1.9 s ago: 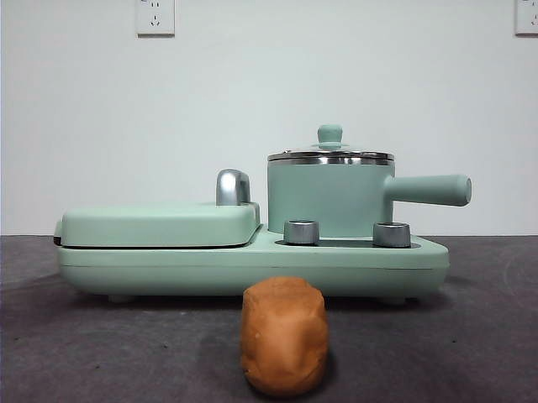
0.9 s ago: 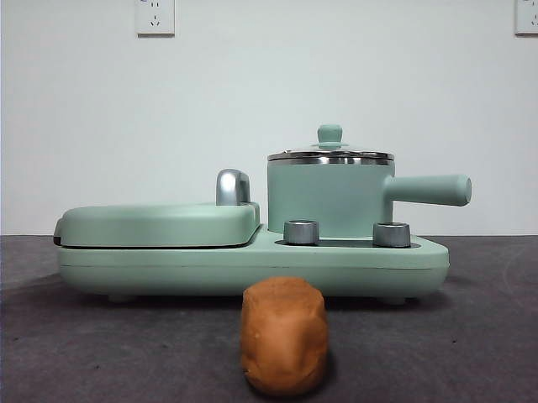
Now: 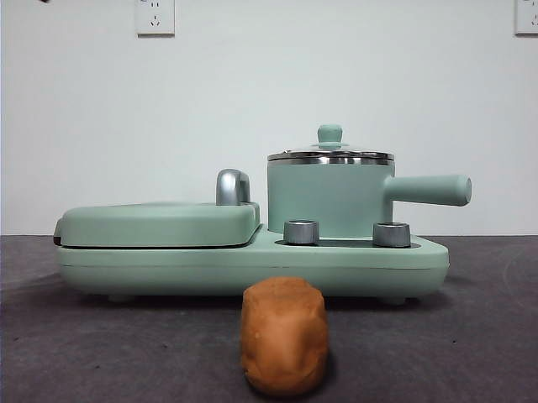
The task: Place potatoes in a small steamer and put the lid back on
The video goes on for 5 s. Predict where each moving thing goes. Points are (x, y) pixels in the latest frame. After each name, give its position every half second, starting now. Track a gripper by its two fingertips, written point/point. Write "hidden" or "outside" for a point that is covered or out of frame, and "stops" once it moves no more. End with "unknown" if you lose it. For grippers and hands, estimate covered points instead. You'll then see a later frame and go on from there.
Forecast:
glass lid with green knob: (330, 149) (330, 149) (330, 149) (330, 149) (330, 149) (330, 149) (330, 148) (320, 116) (252, 72) (182, 44) (156, 47)
left gripper: outside (226, 33)/(268, 11) (279, 88)/(333, 54) (305, 120)/(358, 104) (310, 140)/(362, 130) (316, 144)/(359, 136) (320, 141)/(344, 139) (309, 103)/(333, 100) (242, 54)/(268, 51) (174, 21)/(201, 19) (150, 23)/(176, 22)
right gripper: outside outside outside outside outside outside outside outside outside (350, 42)/(427, 120) (269, 203)/(371, 243)

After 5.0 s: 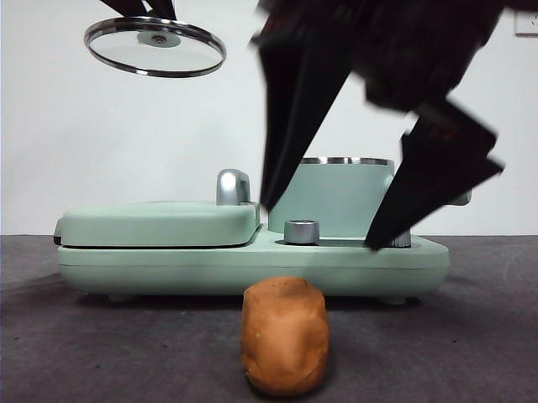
brown potato: (284, 336) (284, 336) (285, 335) (285, 299) (273, 156) (304, 102) (324, 126) hidden hidden hidden hidden
glass lid with green knob: (155, 47) (139, 50) (138, 51) (134, 52) (122, 53) (119, 54) (118, 55) (117, 55) (117, 55) (132, 53) (168, 44)
left gripper: (150, 23)/(175, 22) (134, 28)/(160, 26) (133, 28)/(158, 26) (130, 28)/(154, 27) (119, 31)/(143, 30) (116, 32)/(140, 31) (115, 32)/(139, 31) (114, 33)/(139, 32) (114, 33)/(139, 32) (128, 30)/(153, 28) (162, 20)/(187, 18)
right gripper: (266, 210)/(369, 249) (232, 310)/(339, 326) (230, 335)/(333, 341) (239, 304)/(322, 297) (235, 163)/(304, 160) (277, 105)/(325, 111) (304, 152)/(346, 154) (307, 179)/(354, 181) (308, 159)/(361, 165) (354, 73)/(412, 80) outside

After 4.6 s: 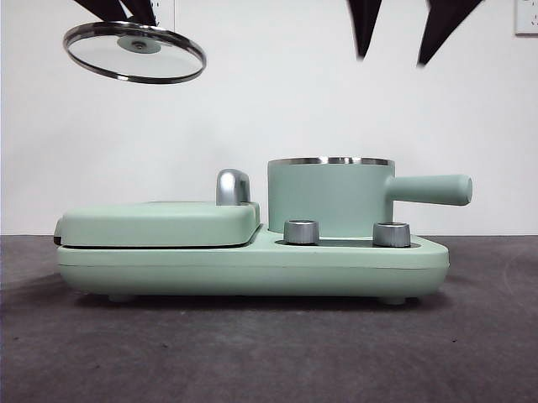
glass lid with green knob: (134, 52) (173, 43) (216, 30) (263, 9) (302, 29) (327, 81) (336, 110) (329, 130) (325, 144) (328, 145) (330, 149)
left gripper: (130, 29)/(156, 28) (167, 18)/(193, 16) (190, 11)/(216, 8) outside (303, 34)/(330, 27) (314, 69)/(341, 62) (324, 100)/(350, 94) (318, 122)/(343, 117) (315, 137)/(339, 132) (318, 138)/(342, 134) (320, 141)/(345, 138)

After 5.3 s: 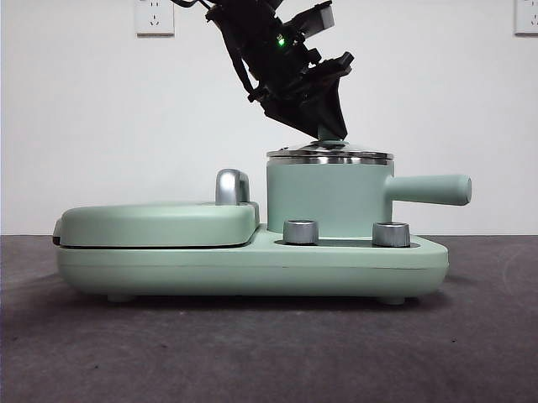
left gripper: (320, 140)/(345, 138) (299, 110)/(342, 97) (216, 15)/(265, 0) outside outside outside outside outside outside outside outside

